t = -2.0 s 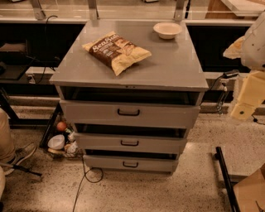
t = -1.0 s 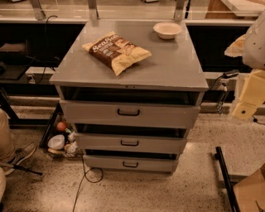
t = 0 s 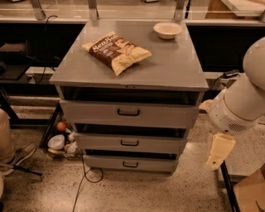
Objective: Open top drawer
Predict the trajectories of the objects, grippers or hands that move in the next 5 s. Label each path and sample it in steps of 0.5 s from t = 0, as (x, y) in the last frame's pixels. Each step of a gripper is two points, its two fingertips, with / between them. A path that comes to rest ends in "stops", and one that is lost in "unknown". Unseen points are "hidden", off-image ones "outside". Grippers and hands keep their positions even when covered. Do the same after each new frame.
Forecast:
robot gripper with yellow fingers: (199, 106)/(210, 168) (194, 105)/(203, 164) (179, 101)/(185, 154) (166, 99)/(170, 148) (160, 96)/(161, 142) (158, 97)/(157, 136) (156, 102)/(152, 132) (156, 104)/(153, 124) (156, 105)/(154, 119) (155, 106)/(154, 118) (155, 107)/(154, 118)

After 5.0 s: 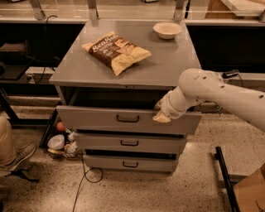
grey top drawer: (129, 112) (129, 112) (129, 112) (129, 113) (129, 113) (129, 114) (129, 114) (128, 117) (128, 119) (127, 123) (126, 128)
robot gripper with yellow fingers: (155, 107)/(154, 118) (155, 107)/(153, 119) (154, 107)/(153, 119) (158, 103)/(156, 130) (161, 99)/(159, 142) (164, 105)/(160, 143) (164, 109)/(160, 137) (164, 117)/(161, 132) (164, 122)/(162, 135) (164, 127)/(164, 138) (166, 136)/(166, 142)

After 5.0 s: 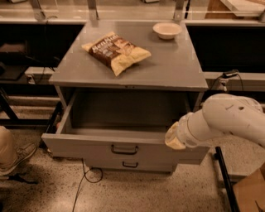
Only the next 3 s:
robot gripper with yellow fingers: (166, 136)/(166, 142) (166, 135)/(166, 142) (166, 135)/(166, 141) (167, 132)/(167, 144) (171, 124)/(168, 152) (175, 115)/(169, 161) (185, 101)/(181, 155)

